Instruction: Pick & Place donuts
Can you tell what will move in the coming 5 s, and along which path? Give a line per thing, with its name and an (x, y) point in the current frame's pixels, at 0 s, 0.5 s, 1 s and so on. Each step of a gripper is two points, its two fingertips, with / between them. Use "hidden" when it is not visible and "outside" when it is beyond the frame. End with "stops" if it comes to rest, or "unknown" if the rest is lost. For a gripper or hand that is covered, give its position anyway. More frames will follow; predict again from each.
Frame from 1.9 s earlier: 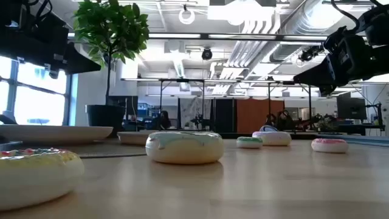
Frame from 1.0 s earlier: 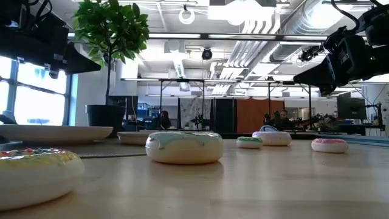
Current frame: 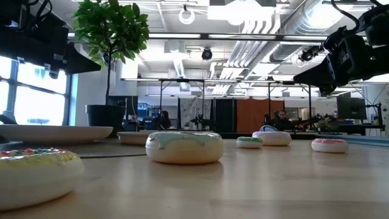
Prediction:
large lilac-iced donut: (272, 139) (272, 139) (272, 139) (272, 139) (272, 139) (272, 139) (272, 139) (263, 130) (222, 88) (191, 104) (173, 125)
robot's left gripper: (101, 67)/(101, 67) (101, 67)/(101, 67) (101, 67)/(101, 67) (101, 66)/(101, 66) (102, 48)/(102, 48) (104, 36)/(105, 33) (109, 35)/(111, 32) (109, 35)/(111, 32) (109, 35)/(111, 33) (109, 35)/(111, 33) (108, 39)/(110, 37)
robot's right gripper: (294, 81)/(294, 81) (294, 81)/(294, 81) (293, 77)/(292, 78) (290, 49)/(289, 49) (288, 43)/(288, 43) (263, 69)/(263, 71) (267, 135)/(267, 136) (265, 139)/(265, 138) (217, 82)/(218, 83) (167, 84)/(167, 84) (165, 124)/(165, 124)

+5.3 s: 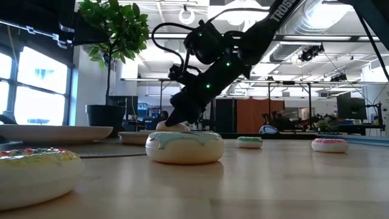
large blue-iced donut: (185, 148) (185, 148) (185, 148) (185, 148) (185, 148) (186, 140) (180, 129) (152, 117) (145, 127) stops
robot's left gripper: (108, 39)/(110, 37) (108, 39)/(110, 36) (121, 32)/(119, 25) (149, 70)/(148, 62) (176, 123)/(173, 115) (171, 148)/(168, 143) (180, 94)/(180, 94) (141, 116)/(141, 116) (139, 120)/(140, 121) (138, 117)/(140, 119) (138, 117)/(140, 119)
robot's right gripper: (165, 125)/(167, 124) (162, 108)/(165, 105) (222, 81)/(222, 81) (252, 68)/(252, 69) (246, 65)/(248, 64) (248, 64)/(249, 63) (247, 63)/(248, 63) (245, 62)/(247, 62) (244, 62)/(246, 61) (265, 56)/(262, 62) outside

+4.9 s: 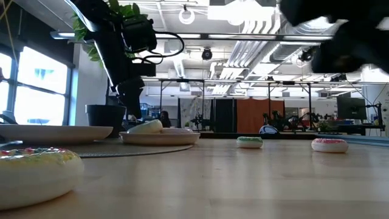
large white sprinkled donut: hidden hidden hidden (322, 88) (159, 85) (167, 122) (169, 125) stops
robot's left gripper: (138, 117)/(140, 119) (138, 116)/(141, 118) (143, 115)/(146, 116) (143, 98)/(146, 101) (132, 73)/(135, 75) (128, 74)/(131, 76) (128, 74)/(131, 76) (131, 77)/(133, 76) (105, 78)/(105, 76) (78, 72)/(74, 67) (1, 103)/outside
robot's right gripper: outside outside outside (287, 81)/(286, 82) (161, 77)/(161, 77) (166, 115)/(167, 115) (170, 118)/(173, 114) (180, 89)/(182, 86) (228, 107)/(227, 107) (219, 104)/(219, 102) (203, 98)/(206, 96)

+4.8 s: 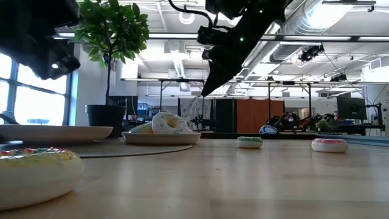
small red-iced donut: hidden hidden hidden (22, 94) (78, 102) (85, 124) hidden hidden hidden hidden hidden
robot's left gripper: (43, 76)/(24, 62) outside outside (37, 87)/(36, 87) (89, 100)/(88, 100) (93, 123)/(93, 123) (99, 129)/(98, 131) (125, 111)/(122, 105) (127, 89)/(115, 76) (95, 98)/(57, 72) (58, 192)/outside
robot's right gripper: (202, 96)/(204, 95) (204, 98)/(206, 97) (202, 97)/(205, 96) (202, 97)/(205, 96) (198, 94)/(201, 93) (197, 94)/(199, 93) (197, 94)/(199, 93) (206, 100)/(206, 99) (227, 111)/(226, 111) (225, 110)/(224, 110) (219, 107)/(218, 107)

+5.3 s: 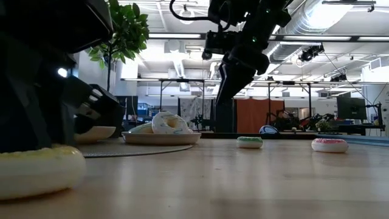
yellow sprinkled donut: (34, 172) (52, 127) (71, 111) (83, 126) (90, 130) stops
small green-iced donut: (249, 142) (249, 142) (249, 142) (249, 142) (249, 142) (249, 142) (246, 140) (231, 130) (216, 119) (167, 93) (94, 79)
robot's left gripper: (46, 182)/(29, 182) (68, 106)/(67, 106) (85, 104)/(85, 105) (87, 126)/(86, 128) (100, 120)/(99, 125) (122, 102)/(122, 103) (98, 56)/(99, 53) (97, 29)/(99, 25) (101, 26)/(103, 23) (103, 23)/(106, 21) (98, 24)/(100, 20)
robot's right gripper: (218, 107)/(216, 106) (214, 104)/(212, 104) (189, 86)/(189, 86) (179, 74)/(179, 76) (175, 80)/(175, 82) (222, 93)/(220, 92) (246, 124)/(244, 122) (243, 138)/(244, 135) (244, 147)/(244, 146) (139, 56)/(139, 56) (78, 70)/(79, 70)

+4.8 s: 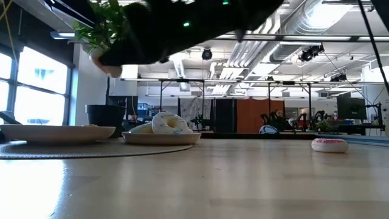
small green-iced donut: (106, 63) (75, 104) (75, 125) hidden hidden hidden hidden hidden hidden hidden hidden
small pink-iced donut: (329, 145) (329, 145) (329, 145) (329, 145) (329, 145) (329, 145) (329, 145) (329, 145) (328, 145) (327, 145) (283, 119)
robot's right gripper: (102, 61)/(102, 61) (69, 107)/(69, 107) (71, 126)/(72, 126) (70, 124)/(77, 119) (101, 93)/(104, 88) (243, 61)/(237, 62) (331, 111)/(323, 109) (346, 152)/(339, 147) (334, 130)/(333, 129) (341, 152)/(332, 146) (321, 138)/(320, 137)

